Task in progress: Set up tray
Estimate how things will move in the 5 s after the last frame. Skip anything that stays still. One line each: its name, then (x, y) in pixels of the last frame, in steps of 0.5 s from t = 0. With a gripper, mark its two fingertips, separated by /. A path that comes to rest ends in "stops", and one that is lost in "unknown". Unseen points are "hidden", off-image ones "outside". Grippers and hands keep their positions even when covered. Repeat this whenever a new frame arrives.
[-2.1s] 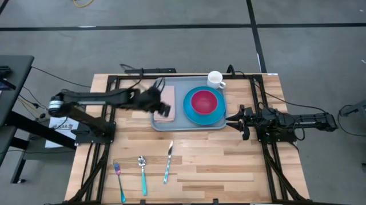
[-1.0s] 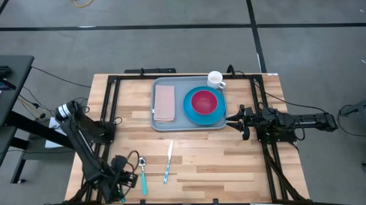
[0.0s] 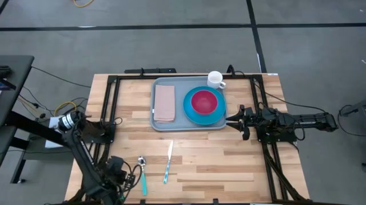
iridescent fork: (120, 182) (120, 182) (120, 182) (120, 182) (120, 182) (120, 182) (120, 182) (119, 182) (118, 183) (120, 179) (131, 158)
robot's left gripper: (117, 172)/(121, 173) (106, 183)/(109, 186) (110, 182)/(112, 185) (112, 183)/(110, 187) (116, 180)/(113, 183) (122, 181)/(119, 183) (120, 182)/(116, 184) (120, 180)/(117, 182) (120, 183)/(119, 183) (119, 180)/(119, 180) (123, 167)/(123, 167)

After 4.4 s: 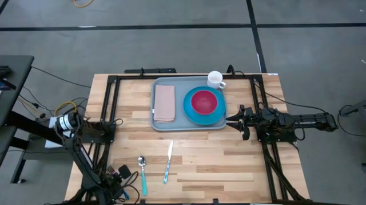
iridescent fork: (118, 183) (129, 162) (139, 141) (150, 120) (153, 114) (156, 107) (159, 103) (161, 102) (162, 102) hidden hidden
robot's left gripper: (119, 182)/(119, 182) (121, 169)/(121, 169) (135, 147)/(135, 147) (149, 120)/(149, 120) (156, 106)/(156, 106) (159, 103)/(159, 103) (157, 101)/(157, 101) (161, 100)/(160, 100) (160, 97)/(158, 98) (165, 109)/(166, 111) (159, 122)/(161, 123)

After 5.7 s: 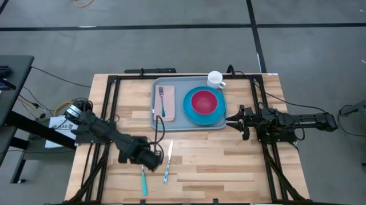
spoon with teal handle: (143, 175) (143, 175) (143, 175) (142, 175) (140, 173) (142, 167) hidden (165, 104) (166, 97) (165, 100) (165, 102)
robot's left gripper: (142, 161)/(146, 161) (144, 178)/(150, 178) (140, 175)/(144, 175) (140, 177)/(145, 177) (140, 177)/(144, 177) (144, 168)/(145, 168) (157, 136)/(158, 136) (166, 106)/(167, 106) (166, 97)/(167, 97) (166, 100)/(167, 100) (166, 103)/(167, 103)

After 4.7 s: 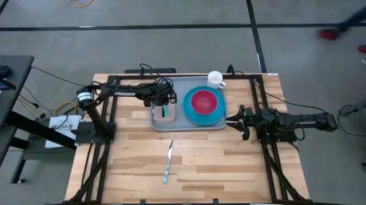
knife with light blue handle: (169, 162) (169, 162) (169, 162) (169, 162) (169, 162) (169, 162) (169, 162) (169, 162) (168, 162) (169, 154) hidden
robot's left gripper: (165, 101)/(166, 101) (166, 104)/(167, 104) (163, 103)/(167, 102) (165, 94)/(169, 94) (171, 107)/(175, 109) (165, 153)/(169, 155) (167, 168)/(172, 170) (166, 167)/(170, 168) (165, 169)/(169, 170) (168, 166)/(169, 166) (167, 132)/(168, 132)

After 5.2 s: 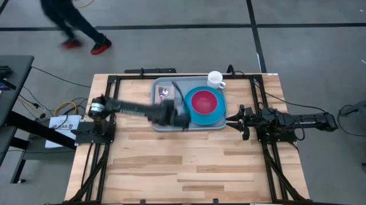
knife with light blue handle: hidden (173, 87) (173, 96) (171, 95) (171, 101) stops
robot's left gripper: (170, 116)/(170, 116) (172, 94)/(172, 94) (173, 102)/(174, 102) (170, 100)/(171, 100) (171, 108)/(171, 108) (169, 108)/(172, 108) (168, 99)/(174, 99) (182, 78)/(187, 82) (153, 98)/(151, 104) (130, 105)/(126, 111) (128, 109)/(125, 115)

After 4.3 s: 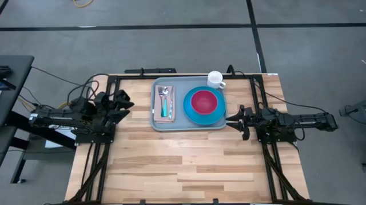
robot's left gripper: (134, 103)/(130, 110) (128, 107)/(124, 113) (131, 111)/(127, 117) (141, 118)/(139, 124) (144, 121)/(142, 127) stops

